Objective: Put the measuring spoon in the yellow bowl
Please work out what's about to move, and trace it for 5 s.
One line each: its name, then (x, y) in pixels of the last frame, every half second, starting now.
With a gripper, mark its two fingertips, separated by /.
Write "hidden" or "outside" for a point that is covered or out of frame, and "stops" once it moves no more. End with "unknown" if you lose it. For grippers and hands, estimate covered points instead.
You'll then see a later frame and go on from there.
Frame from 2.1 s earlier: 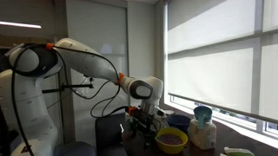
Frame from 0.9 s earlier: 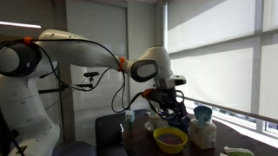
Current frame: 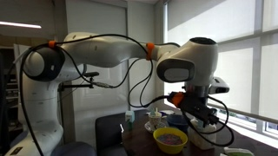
gripper: (204, 126)/(185, 115) (197, 130)/(179, 118) (210, 140)/(187, 127) (201, 137)/(184, 123) (209, 134)/(193, 119) (211, 134)/(195, 119) (207, 135)/(194, 121) (198, 132)/(186, 119) (195, 129)/(184, 116) (193, 124)/(184, 114) (188, 121)/(185, 117)

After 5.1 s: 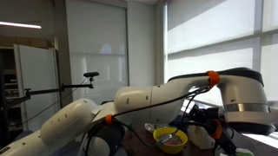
teal measuring spoon: hidden hidden hidden hidden (198, 115) (198, 115) (198, 115) (198, 115) (195, 111) (186, 101) (179, 114)
gripper: (188, 120)/(185, 117) (189, 121)/(184, 114) (194, 120)/(184, 109) (193, 121)/(185, 109) (194, 119)/(188, 106) (194, 119)/(189, 104) (191, 118)/(188, 106) (188, 113)/(188, 110) (189, 112)/(188, 111) (175, 103)/(175, 102) (163, 111)/(162, 110)

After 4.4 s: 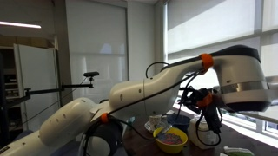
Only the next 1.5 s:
teal measuring spoon: (188, 99) (180, 112) (173, 125) (165, 137)
gripper: (179, 104)/(178, 103) (165, 108)/(164, 107) (157, 125)/(156, 123) (157, 134)/(156, 133)

